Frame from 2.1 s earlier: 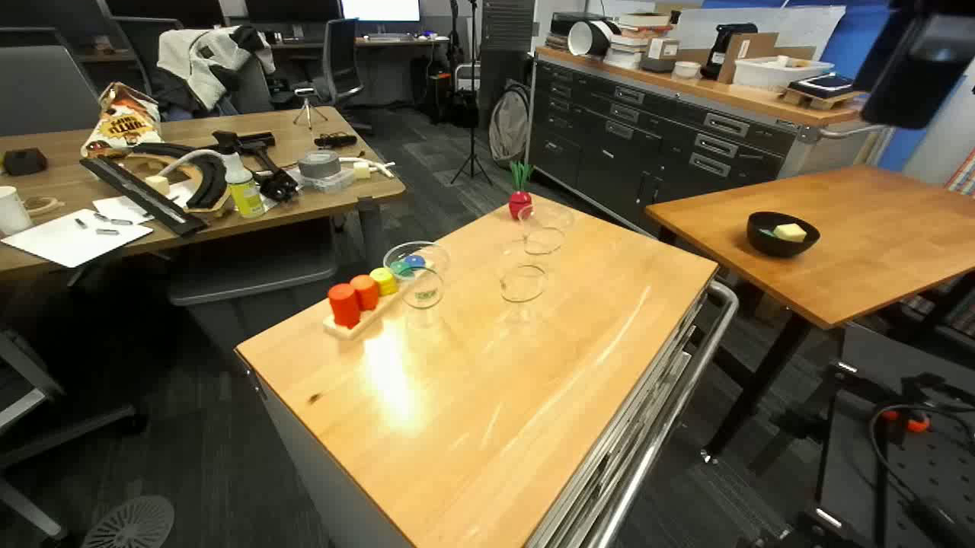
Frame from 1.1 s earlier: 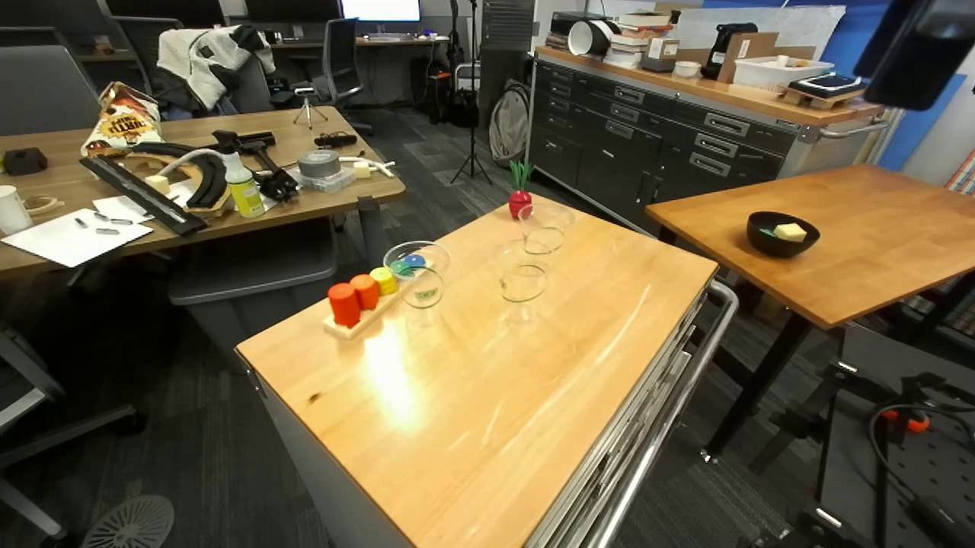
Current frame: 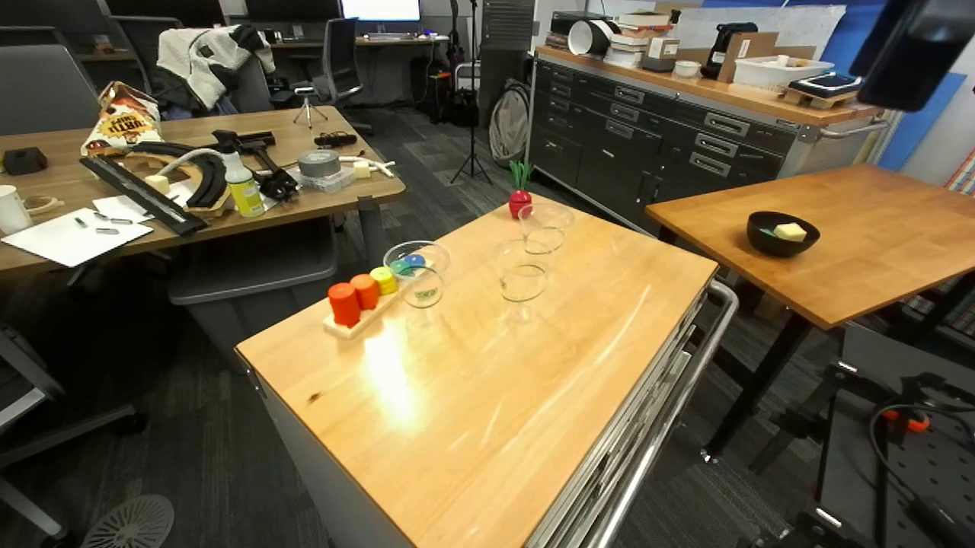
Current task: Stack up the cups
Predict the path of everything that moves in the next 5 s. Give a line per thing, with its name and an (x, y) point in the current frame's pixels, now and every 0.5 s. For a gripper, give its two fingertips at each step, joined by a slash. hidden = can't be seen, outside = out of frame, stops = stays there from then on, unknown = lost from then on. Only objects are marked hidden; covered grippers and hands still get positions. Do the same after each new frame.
clear plastic cup: (523, 280) (523, 280) (523, 280) (523, 280) (523, 280) (526, 280) (535, 281) (524, 283) (516, 272) (512, 200) (532, 114)
gripper: (863, 84)/(877, 116) (752, 36)/(722, 43) (628, 93)/(581, 99) (573, 179)/(528, 192) (581, 227)/(540, 243) (587, 245)/(548, 262) (583, 259)/(561, 269) (545, 266)/(541, 267) (538, 262)/(534, 263) (537, 189)/(533, 189) (568, 94)/(564, 93)

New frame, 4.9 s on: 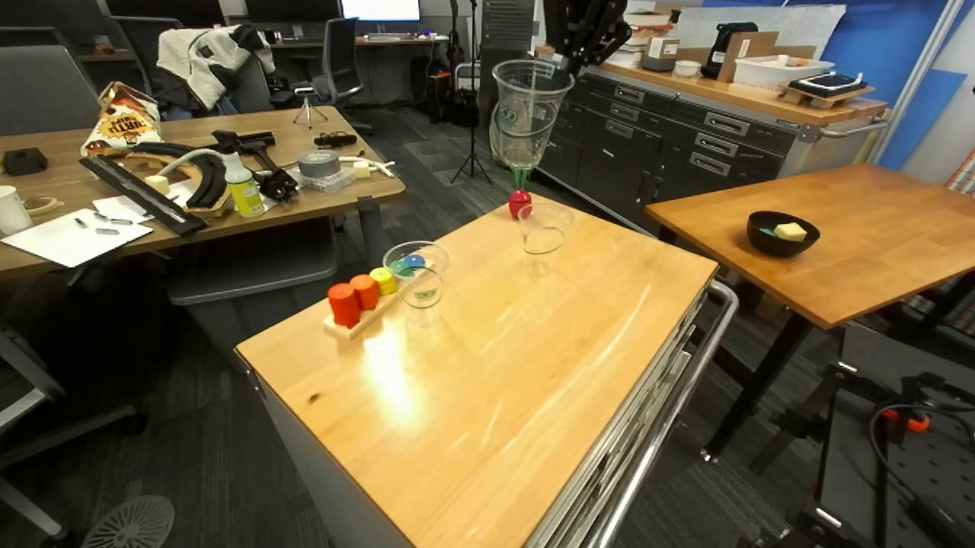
clear plastic cup: (529, 111) (554, 130) (551, 171) (545, 213) (542, 233) stops
gripper: (561, 99)/(557, 97) (584, 117)/(581, 116) (574, 164)/(571, 163) (573, 182)/(569, 180) (579, 189)/(555, 182) (574, 169)/(531, 163) (540, 190)/(491, 202) (513, 232)/(465, 246) (480, 246)/(429, 257) (471, 259)/(425, 269) (455, 273)/(439, 277)

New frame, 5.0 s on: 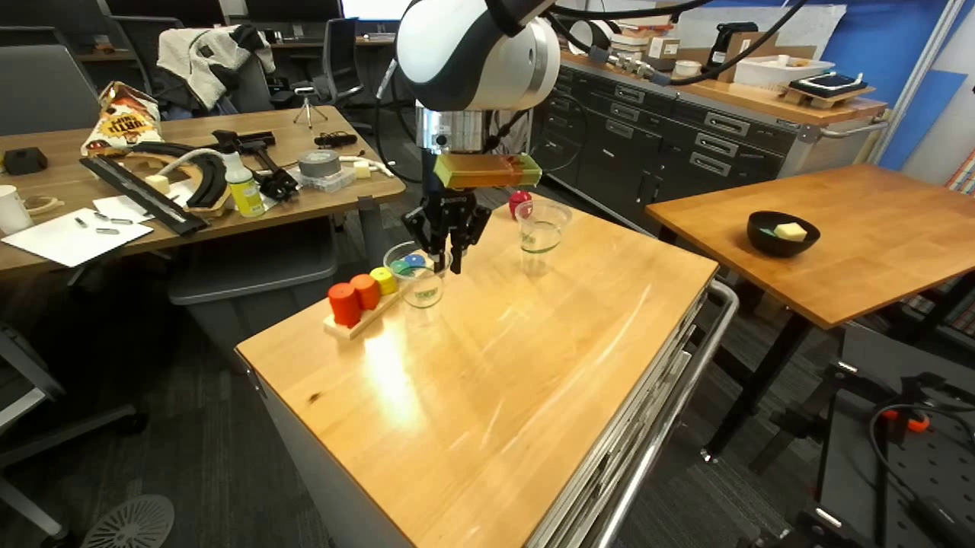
clear plastic cup: (419, 279) (426, 269) (457, 191) (490, 115) (526, 134) (563, 153) (553, 172) (549, 196) (543, 221) (541, 231) (541, 231)
gripper: (455, 273)/(439, 277) (449, 261)/(447, 262) (460, 211)/(458, 212) (520, 110)/(517, 109) (597, 114)/(595, 113) (590, 152)/(588, 152) (577, 174)/(575, 174) (576, 190)/(569, 188) (583, 189)/(553, 181) (614, 173)/(574, 173) (651, 135)/(609, 145)

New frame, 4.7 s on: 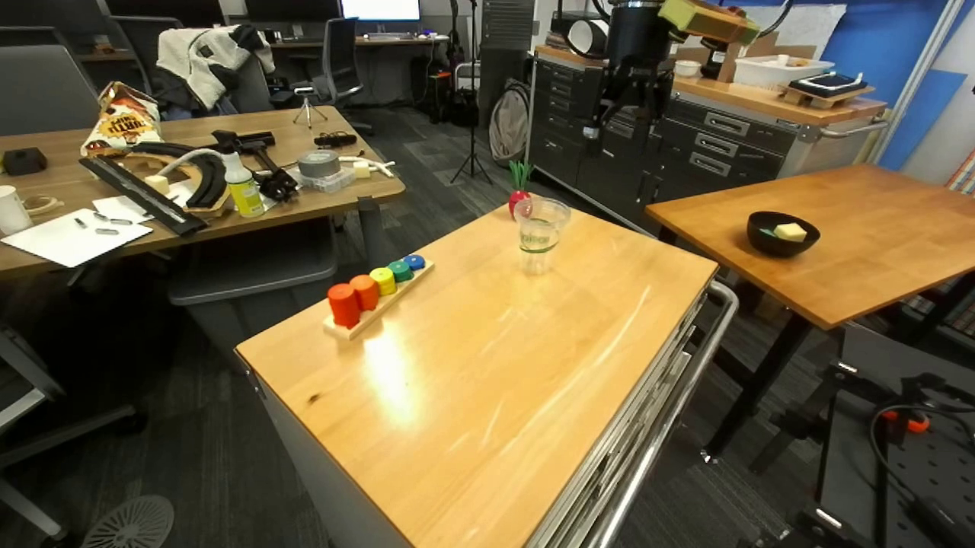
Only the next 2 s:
gripper: (633, 156)/(593, 161) (666, 124)/(624, 136) stops

